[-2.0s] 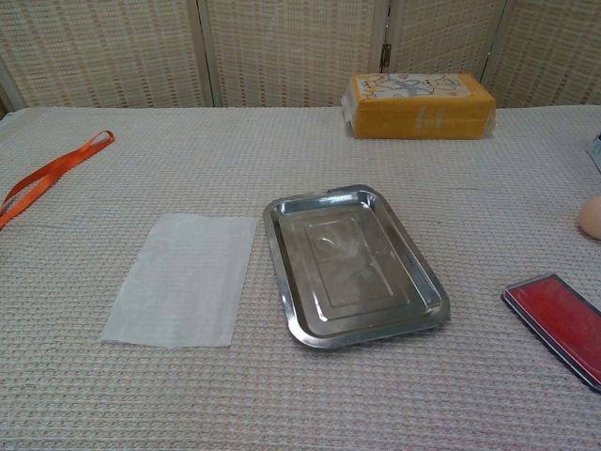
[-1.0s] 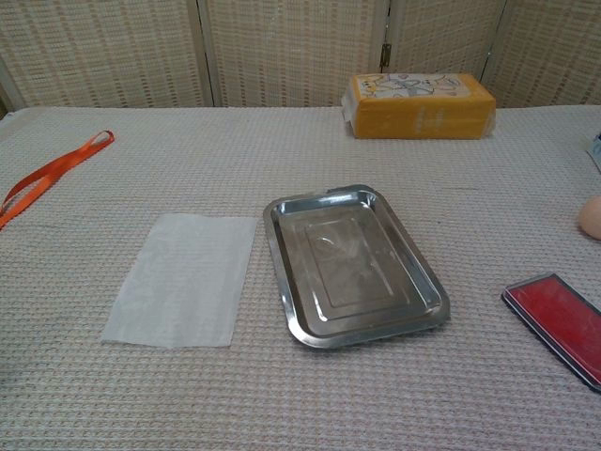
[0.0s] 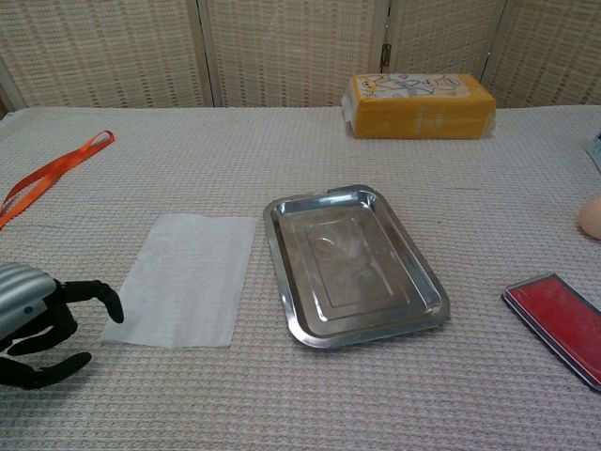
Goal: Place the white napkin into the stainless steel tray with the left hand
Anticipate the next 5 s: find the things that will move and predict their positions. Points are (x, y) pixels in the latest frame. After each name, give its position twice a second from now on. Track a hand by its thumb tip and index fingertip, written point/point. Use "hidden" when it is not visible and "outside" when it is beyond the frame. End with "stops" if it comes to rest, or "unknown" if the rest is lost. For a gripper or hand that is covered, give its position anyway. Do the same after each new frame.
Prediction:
white napkin: (187, 279) (187, 279) (186, 277) (186, 277) (187, 273) (184, 250) (204, 213) (246, 173) (277, 118) (306, 182) (330, 279)
left robot hand: (89, 356)/(119, 320) (108, 358)/(139, 316) (121, 345)/(146, 319) (131, 334)/(133, 321) (137, 324)/(130, 319) (132, 276)/(123, 272) (165, 203)/(150, 203) (221, 138)/(204, 138) (258, 62)/(241, 63) (272, 176)/(256, 176) (292, 306)/(278, 306)

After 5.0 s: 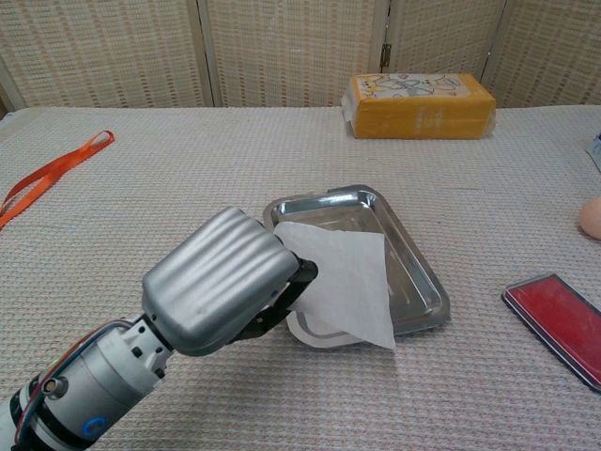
white napkin: (330, 279) (343, 269) (339, 262) (338, 269) (338, 272) (338, 272) (338, 272) (339, 271) (342, 267) (348, 264) (356, 257)
left robot hand: (292, 306)/(278, 306) (319, 303)/(306, 302) (319, 302)/(308, 298) (315, 320)/(358, 256) (316, 335)/(387, 236) (312, 337)/(389, 239) (275, 333)/(329, 271) (275, 346)/(321, 304) (286, 354)/(328, 315) (298, 357)/(340, 319) (309, 349)/(349, 311)

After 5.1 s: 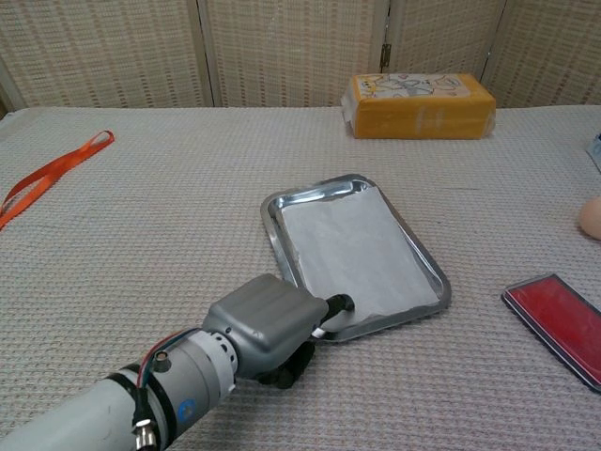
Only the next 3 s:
left robot hand: (311, 345)/(351, 307) (309, 351)/(349, 311) (316, 346)/(357, 306) (324, 337)/(367, 291) (337, 341)/(384, 289) (236, 299)/(281, 227) (77, 231)/(115, 130)

